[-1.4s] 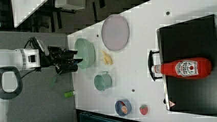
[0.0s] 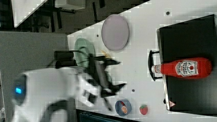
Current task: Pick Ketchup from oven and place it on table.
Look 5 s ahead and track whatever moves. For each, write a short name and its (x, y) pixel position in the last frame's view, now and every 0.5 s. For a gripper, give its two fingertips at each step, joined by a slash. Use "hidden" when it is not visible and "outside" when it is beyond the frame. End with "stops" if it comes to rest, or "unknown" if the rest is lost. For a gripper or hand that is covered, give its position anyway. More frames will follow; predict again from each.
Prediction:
red ketchup bottle: (184, 68) (184, 68) (184, 68) (183, 69) (182, 69) (129, 60) (93, 55) (113, 62) (128, 66) (129, 68) (130, 69)
black robot gripper: (121, 63)/(127, 84) (161, 67)/(163, 92) (184, 69)/(184, 93) (182, 65)/(184, 86) (180, 61)/(183, 78) (125, 54)/(134, 68) (89, 50)/(101, 62) (110, 57)/(120, 67) (117, 58)/(126, 67) (94, 47)/(105, 57) (71, 36)/(84, 48)

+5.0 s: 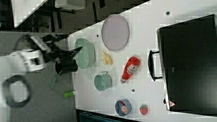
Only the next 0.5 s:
black robot gripper: (70, 35)/(82, 47) (77, 61)/(82, 66)

